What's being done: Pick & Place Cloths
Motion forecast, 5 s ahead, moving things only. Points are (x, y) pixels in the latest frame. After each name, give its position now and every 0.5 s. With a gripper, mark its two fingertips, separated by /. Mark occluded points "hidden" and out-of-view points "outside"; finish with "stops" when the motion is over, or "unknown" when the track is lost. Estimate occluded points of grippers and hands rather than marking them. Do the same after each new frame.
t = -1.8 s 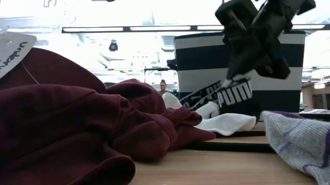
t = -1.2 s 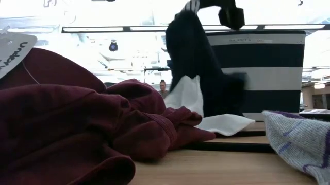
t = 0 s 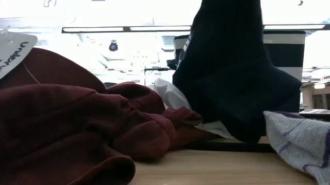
navy Puma boxer briefs: (233, 70) (240, 71) (219, 38) (191, 25) (194, 15) (188, 20) (188, 9) (186, 0) (186, 2) stops
white sock with logo: (211, 127) (207, 126) (216, 121) (220, 123) stops

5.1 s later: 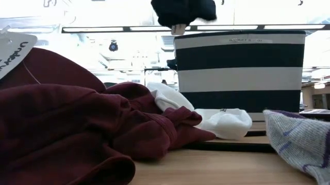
navy Puma boxer briefs: (183, 3) (153, 10) (122, 17) (96, 25) (90, 38) (95, 59) (107, 75) hidden hidden hidden hidden
robot's left gripper: outside outside outside outside (98, 10)/(99, 9) (101, 36)/(102, 35) (98, 37)/(107, 34) (113, 23)/(120, 12) outside outside outside
robot's right gripper: outside outside outside outside outside outside outside outside outside outside (156, 19)/(167, 33)

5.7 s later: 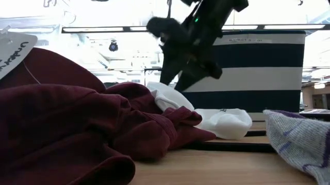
dark teal garment: hidden hidden hidden hidden (155, 84) (155, 67) (138, 53) (140, 40) (146, 29) (141, 23) (150, 43)
robot's right gripper: (160, 88)/(172, 94) (150, 106)/(161, 110) (157, 129)/(165, 131) (154, 105)/(154, 105) (152, 34)/(152, 34) (152, 10)/(152, 10) outside outside outside outside outside

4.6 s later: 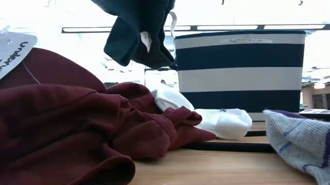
dark teal garment: (140, 22) (152, 48) (164, 75) (176, 102) (171, 91) (165, 80) (144, 49) (127, 19) (128, 14) (126, 10) (123, 6)
robot's right gripper: outside outside outside outside/(155, 9) (140, 83)/(159, 89) (148, 102)/(151, 103) (132, 5)/(132, 5) outside outside outside outside

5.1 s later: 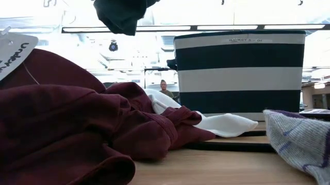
dark teal garment: (123, 5) (118, 5) (121, 33) (103, 34) (86, 35) (69, 36) (77, 49) (86, 63) (98, 78) stops
robot's left gripper: outside outside outside outside outside outside (82, 10)/(82, 10) (81, 28)/(85, 26) (80, 26)/(90, 19) (84, 40)/(92, 32) (83, 60)/(90, 58)

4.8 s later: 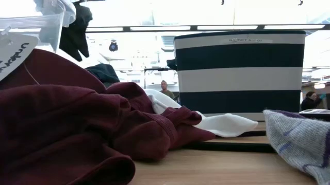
dark teal garment: (98, 78) (98, 78) (96, 74) (94, 73) (91, 74) (89, 74) (91, 69) (92, 72) (91, 79) stops
robot's left gripper: (81, 54)/(89, 50) (83, 69)/(90, 69) (84, 71)/(84, 71) (90, 32)/(90, 32) (84, 39)/(85, 39) (79, 59)/(80, 60) (84, 51)/(85, 52) (87, 43)/(89, 43) (88, 36)/(89, 36) outside outside

